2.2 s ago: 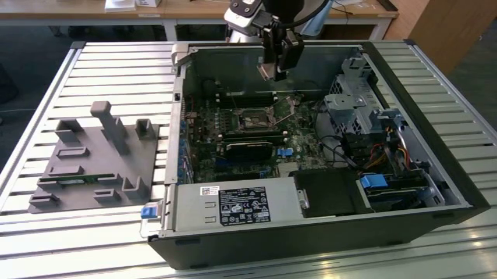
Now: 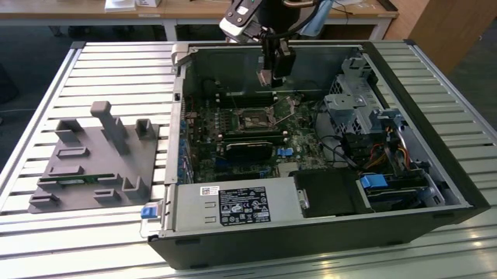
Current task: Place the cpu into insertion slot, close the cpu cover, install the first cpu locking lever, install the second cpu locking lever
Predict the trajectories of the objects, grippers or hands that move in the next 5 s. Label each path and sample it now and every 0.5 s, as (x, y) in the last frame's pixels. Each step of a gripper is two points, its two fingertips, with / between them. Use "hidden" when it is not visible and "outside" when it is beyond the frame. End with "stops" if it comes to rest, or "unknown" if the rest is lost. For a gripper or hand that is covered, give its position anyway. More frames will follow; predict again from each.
silver square CPU chip: (266, 77) (265, 79) (264, 82) (263, 84) (263, 86) (263, 89) (263, 90) (263, 92) stops
gripper: (275, 86)/(270, 71) (273, 88)/(267, 74) (272, 91)/(267, 76) (272, 92)/(266, 78) (272, 94)/(266, 80) (271, 97)/(266, 82) (271, 98)/(266, 83) (271, 100)/(265, 85) (271, 101)/(265, 86) stops

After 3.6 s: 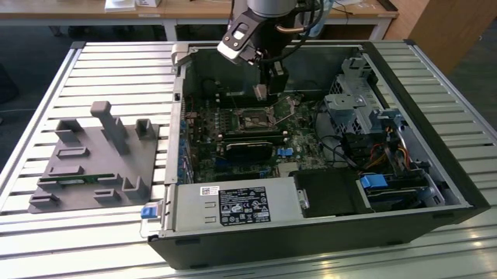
silver square CPU chip: (262, 92) (262, 93) (262, 94) (262, 96) (261, 97) (260, 99) (259, 101) (258, 103) (257, 105) (256, 107) (256, 109)
gripper: (271, 100)/(265, 85) (271, 101)/(265, 86) (270, 103)/(265, 88) (270, 105)/(265, 90) (269, 107)/(265, 92) (268, 107)/(264, 93) (266, 109)/(263, 94) (264, 111)/(261, 96) (263, 113)/(259, 99) (262, 115)/(259, 101) (260, 117)/(258, 103)

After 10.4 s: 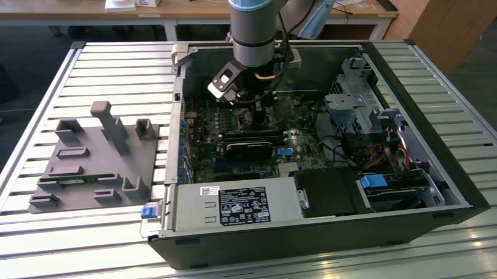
gripper: (256, 126)/(254, 112) (256, 126)/(254, 113) (256, 126)/(254, 113) (256, 126)/(254, 113) (256, 127)/(254, 111) (256, 127)/(254, 111) (256, 126)/(254, 110) (256, 123)/(254, 112) (255, 120)/(254, 114) (254, 116)/(254, 116) (254, 116)/(254, 115)

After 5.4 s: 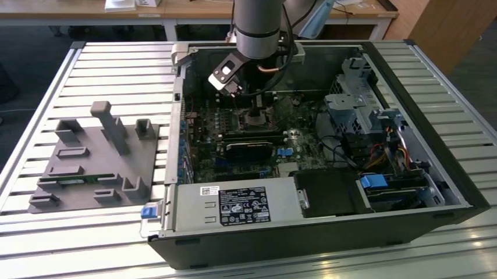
gripper: (254, 115)/(254, 115) (254, 115)/(254, 115) (255, 113)/(255, 113) (255, 112)/(255, 112) (255, 110)/(255, 110) (255, 108)/(255, 107) (255, 107)/(255, 107) (255, 108)/(255, 107) (258, 108)/(258, 108) (259, 105)/(259, 105) (264, 104)/(264, 104)

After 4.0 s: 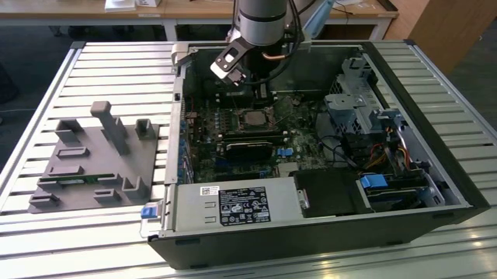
gripper: (258, 108)/(258, 108) (259, 105)/(259, 105) (264, 104)/(264, 104) (269, 102)/(269, 102) (274, 101)/(274, 101) (281, 101)/(281, 100) (285, 100)/(285, 100) (288, 100)/(288, 100) (290, 100)/(290, 100) stops

